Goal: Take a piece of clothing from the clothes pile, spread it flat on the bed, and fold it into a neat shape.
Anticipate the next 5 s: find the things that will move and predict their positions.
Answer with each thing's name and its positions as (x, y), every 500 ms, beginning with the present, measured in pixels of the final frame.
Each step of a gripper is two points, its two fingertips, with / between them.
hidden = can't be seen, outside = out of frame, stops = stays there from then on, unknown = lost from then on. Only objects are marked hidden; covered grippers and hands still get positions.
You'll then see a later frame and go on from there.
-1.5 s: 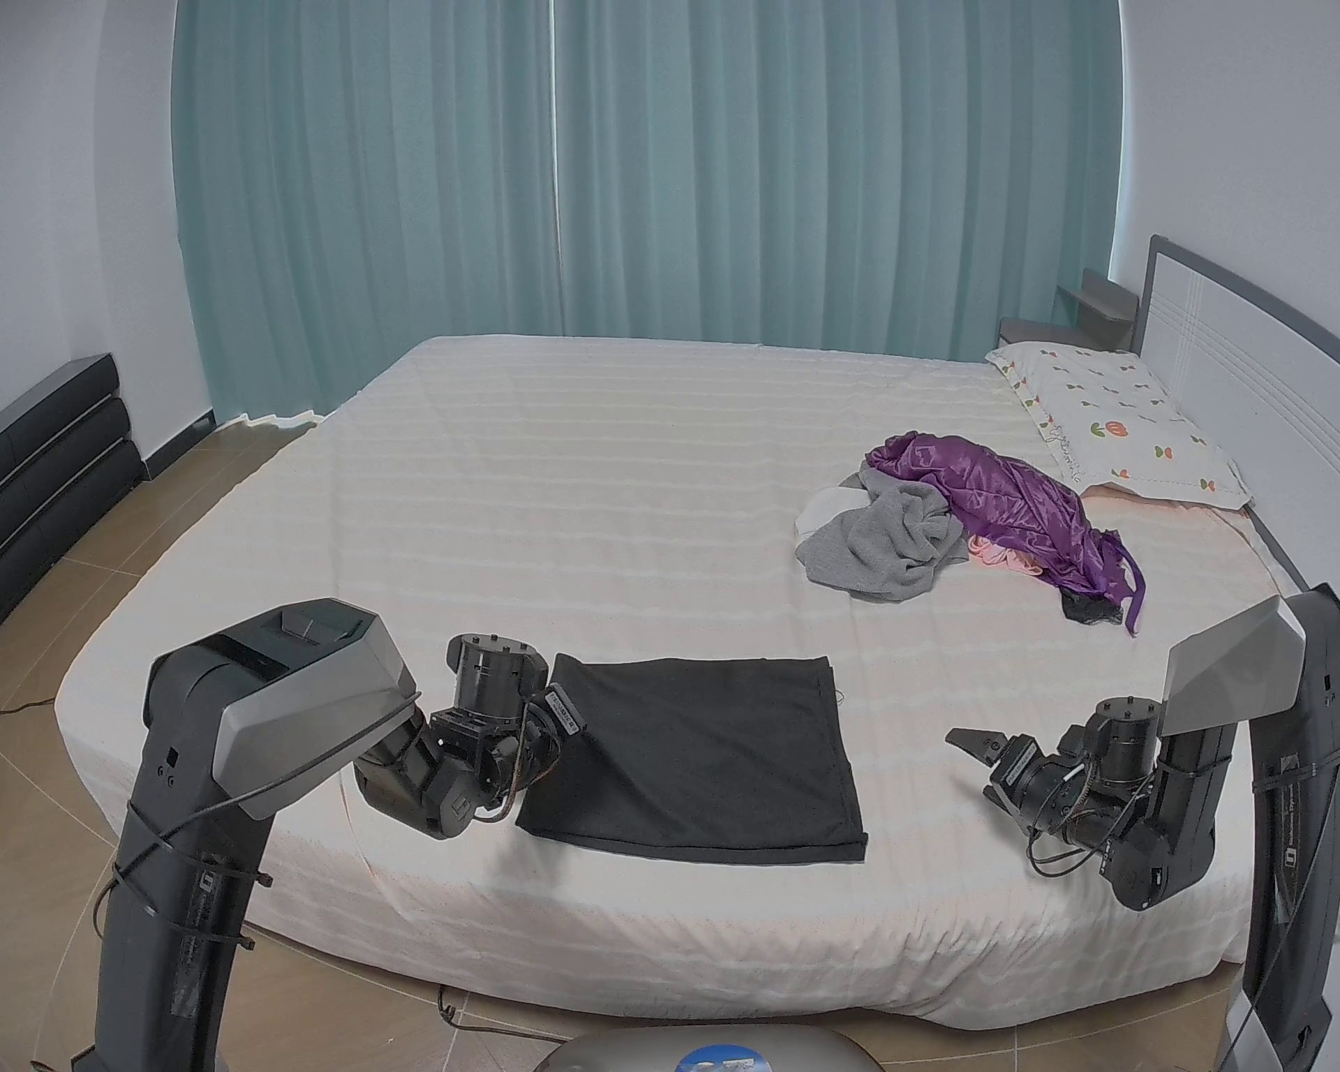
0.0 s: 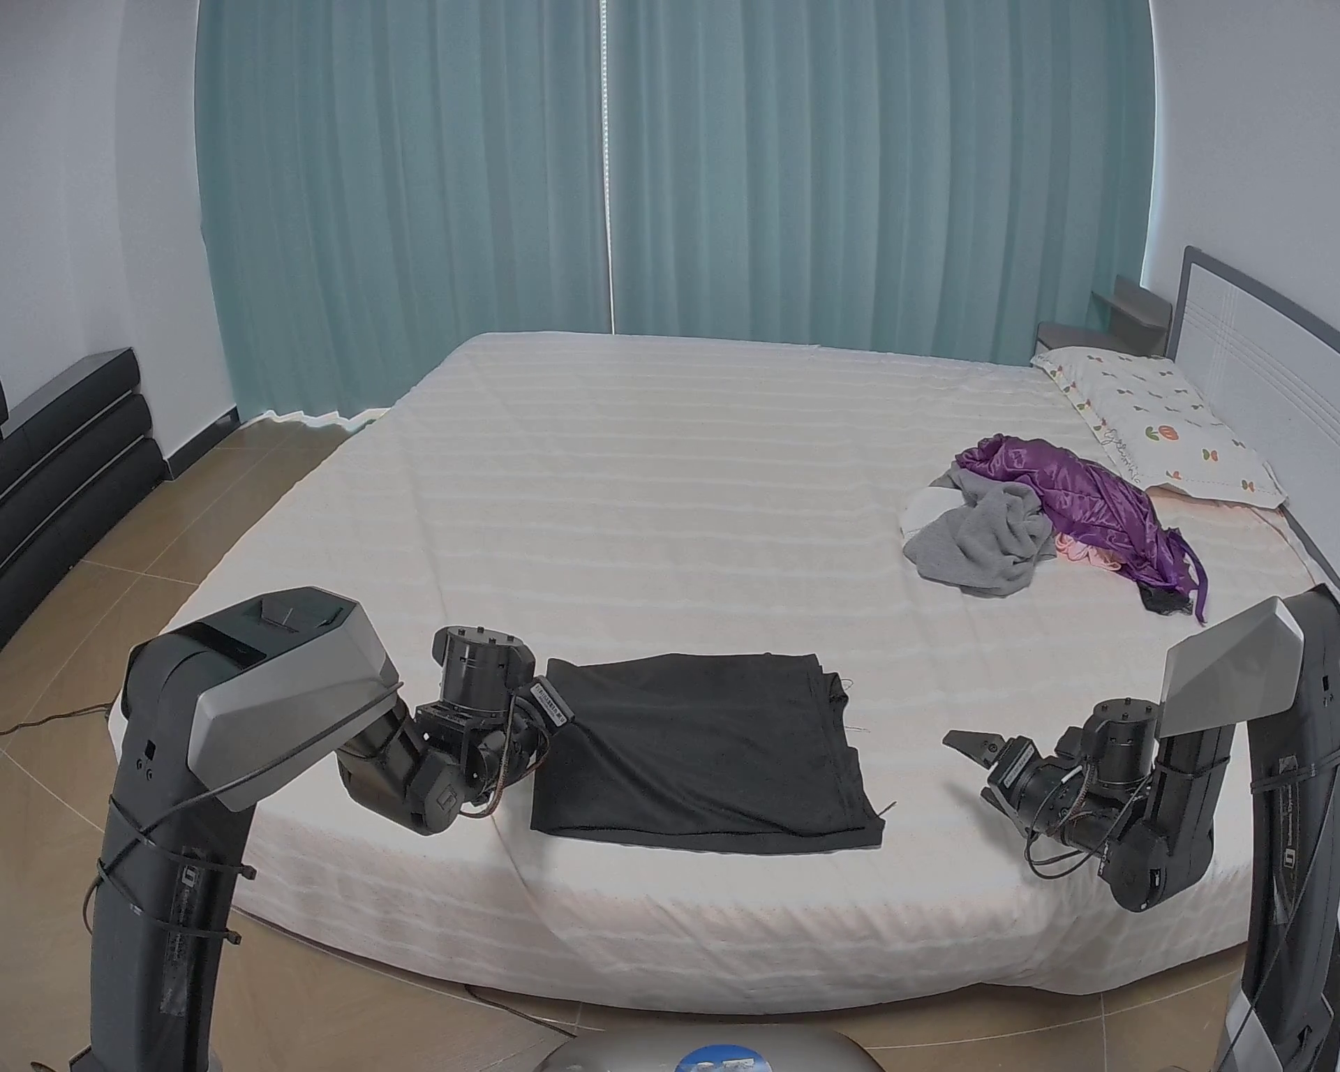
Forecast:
robot's left gripper: (536, 709)/(540, 706) (537, 704)/(540, 701) (543, 698)/(547, 695) (545, 693)/(548, 690) (518, 722)/(581, 672) (499, 743)/(562, 688) (460, 702)/(525, 640) (377, 583)/(455, 517) (194, 518)/(278, 446) (16, 586)/(84, 533) outside
robot's right gripper: (949, 739)/(985, 792) (946, 733)/(982, 786) (925, 736)/(963, 787) (901, 733)/(943, 782) (890, 742)/(934, 789) (892, 746)/(936, 794) (923, 720)/(967, 772) (1035, 586)/(1091, 632) (1200, 601)/(1252, 615) (1257, 817)/(1316, 773) (1292, 863)/outside

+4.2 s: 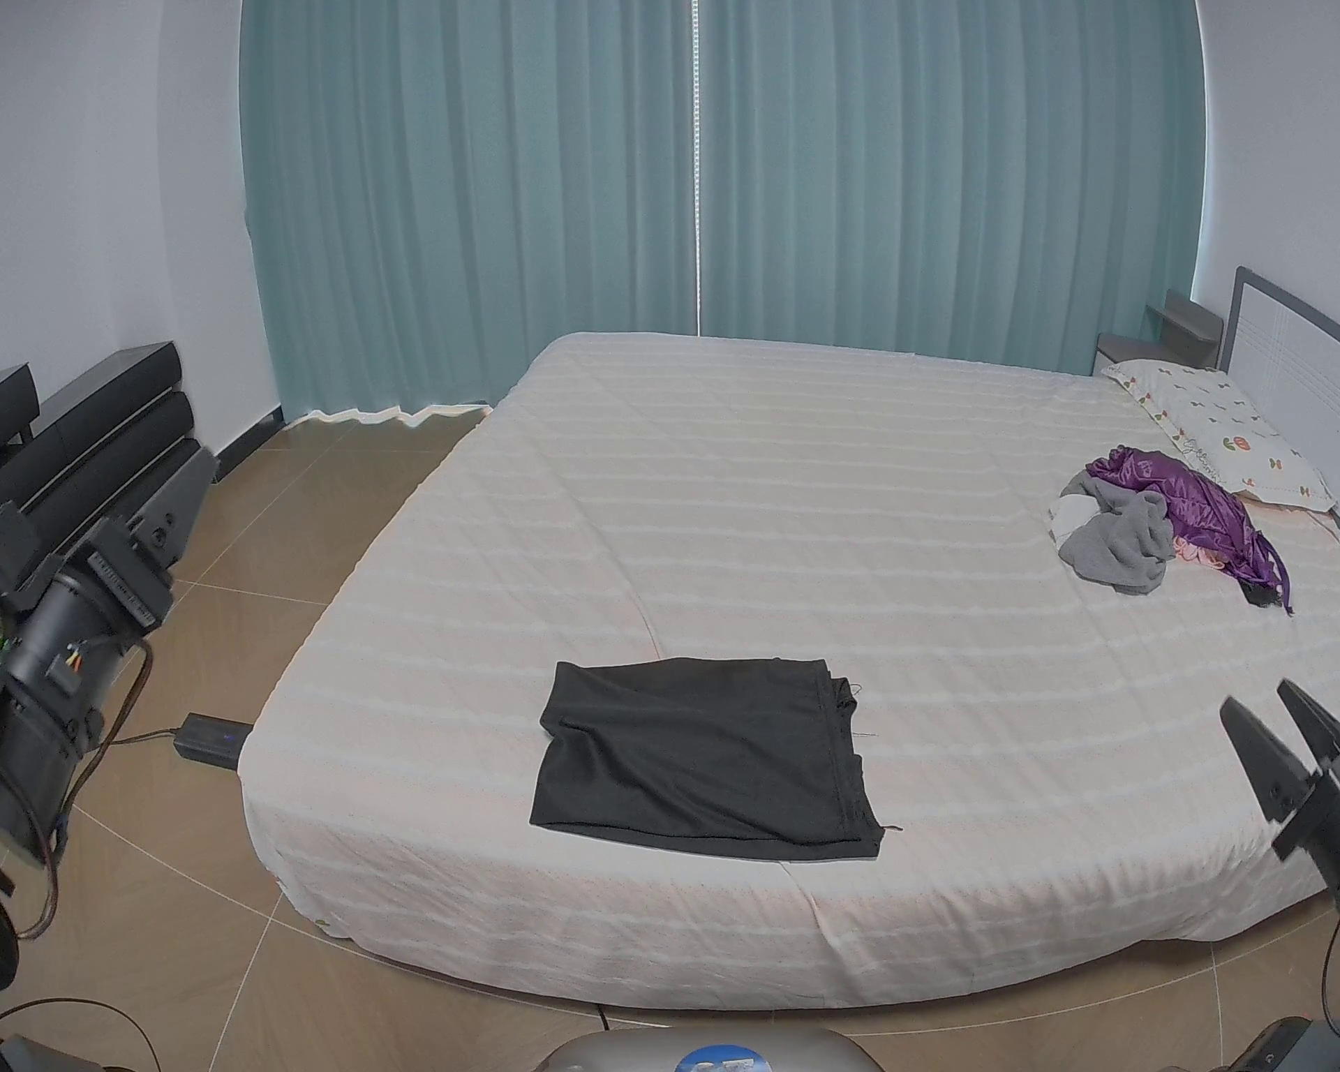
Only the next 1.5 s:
robot's left gripper: (120, 527)/(201, 457) outside/(10, 610) outside (17, 863)/(104, 898)
robot's right gripper: (1228, 700)/(1281, 686) (1283, 840)/outside (1274, 884)/outside (1260, 900)/(1333, 850)

